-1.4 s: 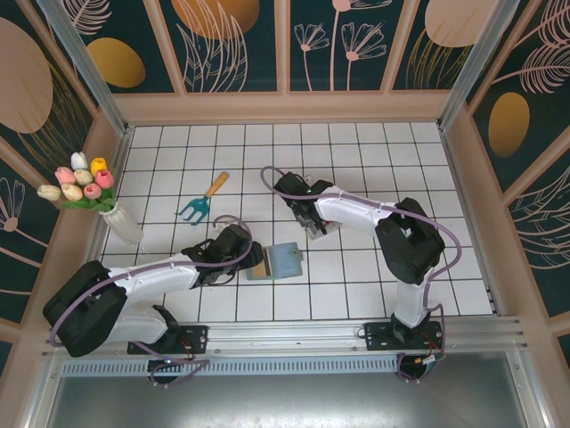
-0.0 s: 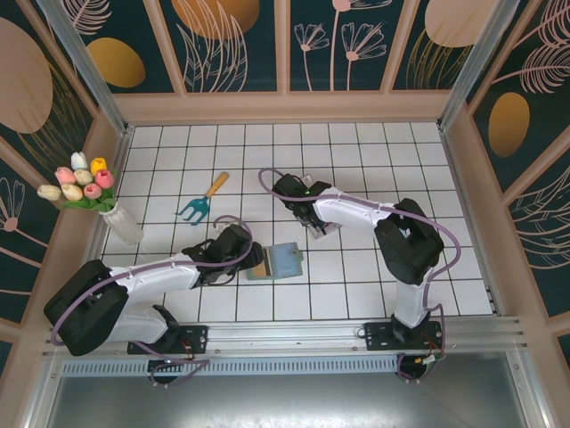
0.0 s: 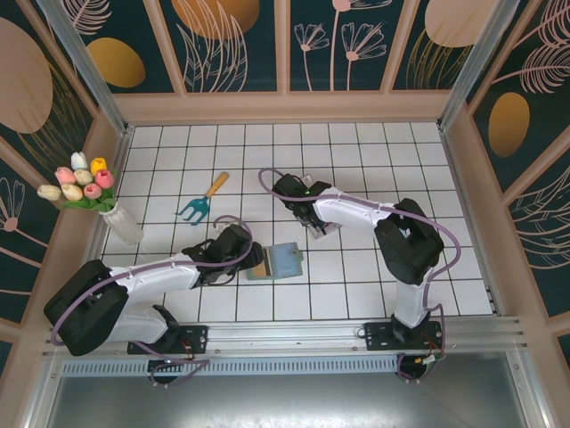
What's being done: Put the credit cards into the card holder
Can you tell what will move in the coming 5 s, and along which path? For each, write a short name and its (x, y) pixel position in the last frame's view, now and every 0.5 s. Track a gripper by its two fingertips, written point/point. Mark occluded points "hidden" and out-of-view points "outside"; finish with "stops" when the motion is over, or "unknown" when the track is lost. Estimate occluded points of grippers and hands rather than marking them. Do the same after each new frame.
clear plastic card box: (325, 216) (326, 215) (326, 214) (327, 214) (328, 213) (329, 213) (329, 213) (330, 212) (330, 212) (330, 211) (335, 207)

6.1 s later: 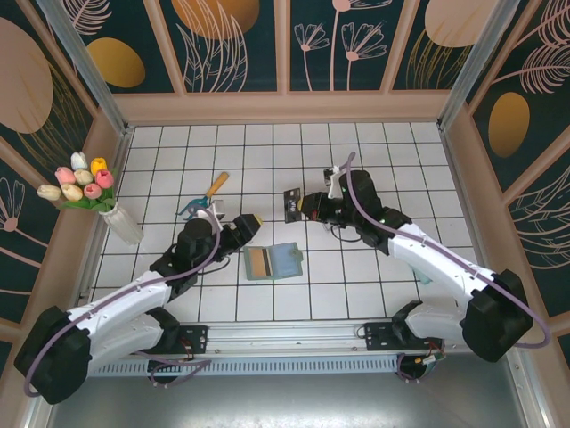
black VIP card: (292, 205) (278, 208) (271, 213) (267, 241) (263, 254) (268, 259) (274, 260) (282, 261) (290, 261) stops
robot's left gripper: (250, 229)/(261, 220) (265, 219)/(268, 213) (267, 212)/(267, 211) (261, 244)/(261, 244) (257, 256)/(257, 256) (262, 259)/(262, 259) (268, 261)/(268, 261) (273, 261)/(274, 261) (285, 261)/(286, 260) (285, 265)/(290, 262) (282, 267)/(289, 264)
robot's right gripper: (300, 204)/(301, 204) (286, 204)/(286, 204) (286, 208)/(288, 209) (303, 237)/(311, 240) (303, 247)/(310, 249) (304, 252)/(310, 253) stops

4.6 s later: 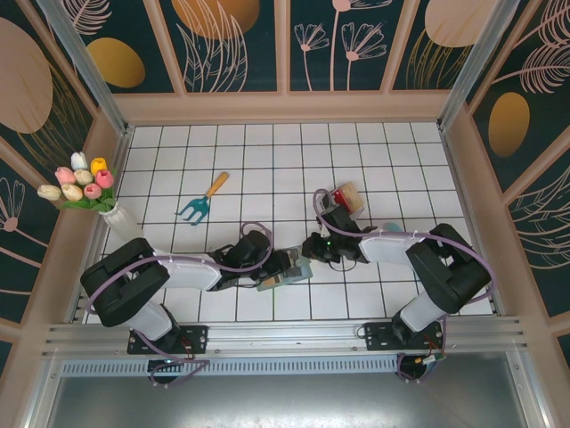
robot's left gripper: (284, 266)/(290, 263) (283, 268)/(290, 265) (290, 269)/(299, 266) (280, 266)/(291, 263) (284, 269)/(294, 266) (276, 257)/(286, 254) (269, 266)/(273, 265) (270, 265)/(273, 264) (269, 262)/(273, 261) (270, 251)/(278, 249) (260, 236)/(272, 232)
robot's right gripper: (304, 252)/(308, 253) (304, 253)/(308, 254) (306, 256)/(309, 258) (308, 256)/(313, 258) (306, 259)/(311, 261) (310, 248)/(316, 249) (288, 267)/(291, 267) (316, 261)/(320, 261) (334, 253)/(340, 254) (357, 186)/(375, 190) (344, 184)/(362, 193)

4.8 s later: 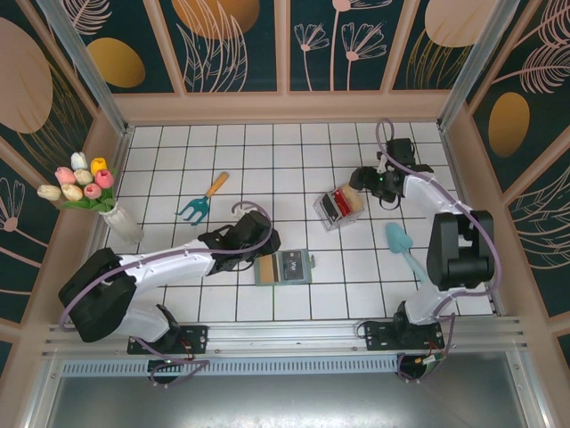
clear plastic card box: (339, 206) (329, 211) (324, 212) (323, 212) (323, 212) (323, 212) (325, 213) stops
red VIP card: (340, 203) (330, 208) (325, 210) (324, 210) (324, 210) (324, 210) (326, 210) (329, 210) stops
robot's left gripper: (264, 241)/(275, 238) (258, 236)/(272, 232) (259, 237)/(274, 233) (268, 228)/(285, 222) (275, 221)/(292, 215) stops
robot's right gripper: (354, 183)/(374, 191) (331, 193)/(347, 203) (332, 192)/(351, 193) (322, 201)/(338, 199) (323, 206)/(337, 203) (324, 206)/(337, 204) (329, 205)/(338, 203) (333, 205)/(340, 203) (336, 202)/(340, 201) (331, 205)/(340, 202) (335, 204)/(342, 202)

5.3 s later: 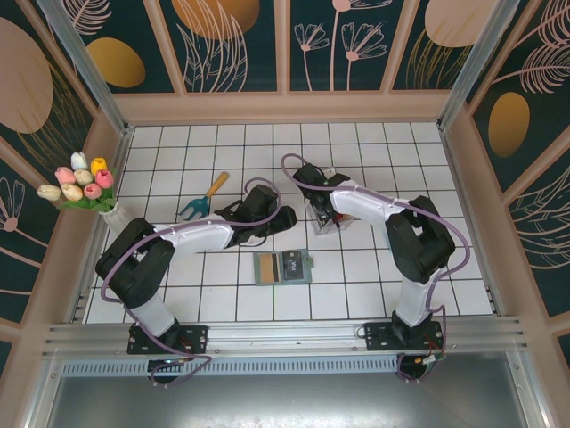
clear plastic card box: (330, 213) (330, 213) (330, 213) (330, 213) (334, 212) (340, 210) (344, 210) stops
red VIP card: (333, 210) (333, 210) (333, 210) (333, 210) (336, 209) (336, 206) (326, 199) (305, 192) (296, 190) (298, 196) (296, 232)
robot's left gripper: (275, 224)/(292, 218) (275, 224)/(292, 218) (275, 224)/(292, 218) (275, 225)/(292, 219) (275, 225)/(292, 219) (275, 225)/(292, 219) (271, 222)/(288, 216) (280, 198)/(288, 190) (290, 186)/(290, 186) (291, 191)/(292, 189) (262, 241)/(272, 234)
robot's right gripper: (337, 203)/(341, 202) (338, 201)/(339, 201) (333, 202)/(341, 200) (335, 205)/(345, 202) (339, 202)/(345, 200) (341, 199)/(342, 199) (334, 187)/(334, 187) (312, 189)/(312, 189) (304, 186)/(305, 187) (303, 191)/(303, 191) (294, 235)/(294, 235)

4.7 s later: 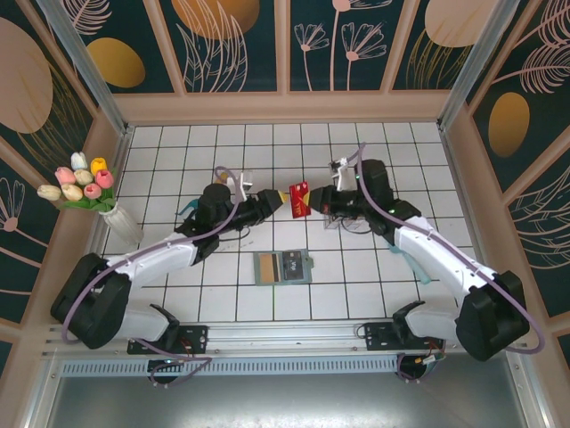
red VIP card: (300, 200) (293, 253) (304, 258) (309, 258) (308, 255) (309, 253) (311, 253) (309, 256) (312, 256) (311, 256) (305, 254)
robot's left gripper: (279, 204)/(286, 198) (256, 253)/(268, 247) (250, 261)/(262, 256) (255, 265)/(258, 264) stops
robot's right gripper: (305, 199)/(305, 199) (297, 251)/(298, 251) (310, 255)/(311, 255) (313, 256)/(313, 256) (308, 253)/(308, 253) (319, 250)/(319, 251) (316, 252)/(316, 252) (311, 255)/(312, 255) (315, 253)/(315, 253) (316, 256)/(316, 257) (309, 254)/(309, 254)

